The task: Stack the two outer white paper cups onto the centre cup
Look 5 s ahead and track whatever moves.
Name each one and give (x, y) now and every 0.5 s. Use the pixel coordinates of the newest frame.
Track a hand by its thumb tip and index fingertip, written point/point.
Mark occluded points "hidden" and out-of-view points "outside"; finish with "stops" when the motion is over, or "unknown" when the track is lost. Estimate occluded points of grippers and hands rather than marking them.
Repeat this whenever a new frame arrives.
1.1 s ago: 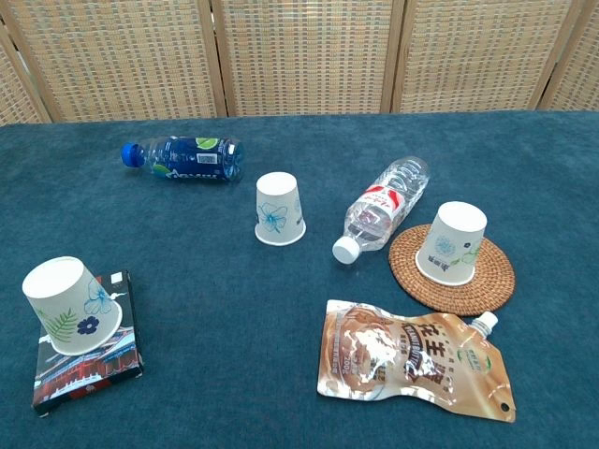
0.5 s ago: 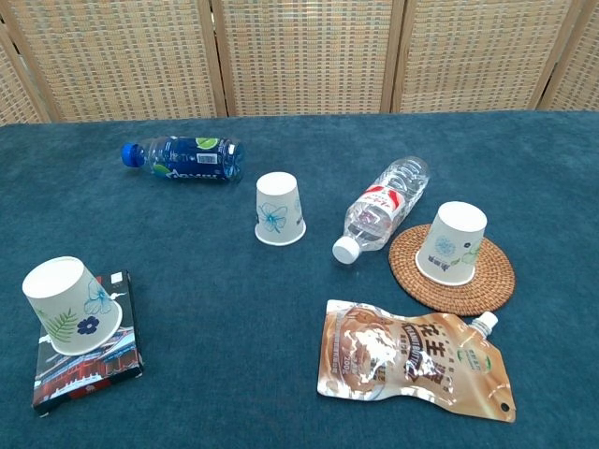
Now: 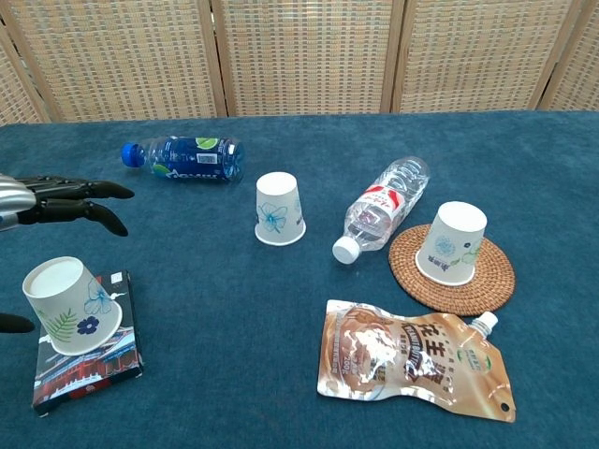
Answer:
white paper cup with fern and navy flower: (73, 306) (74, 300) (88, 257) (175, 151) (262, 151) (272, 172) (281, 202) stops
left robot hand: (33, 326)/(125, 234) (45, 310)/(105, 253) (69, 270)/(98, 226) (164, 157)/(184, 118) (259, 154)/(276, 121) (261, 161)/(281, 117) (229, 130)/(266, 38) outside outside outside outside
right robot hand: outside outside outside outside outside outside outside outside (580, 230)/(486, 157) (499, 243)/(426, 176) (481, 252)/(431, 207)

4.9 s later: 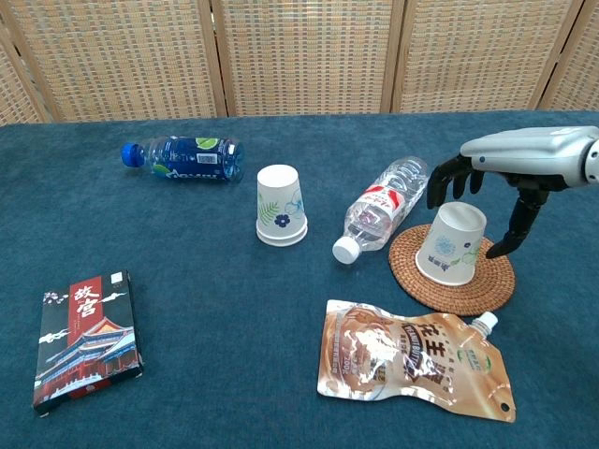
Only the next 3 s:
white paper cup with pale flowers and lettering: (451, 244) (447, 233) (376, 136) (281, 125) (281, 140) (276, 155) (280, 197)
right robot hand: (487, 256)/(431, 208) (459, 235)/(431, 206) (386, 137)/(357, 105) (277, 123)/(256, 94) (273, 140)/(254, 110) (272, 148)/(246, 108) (292, 166)/(236, 85)

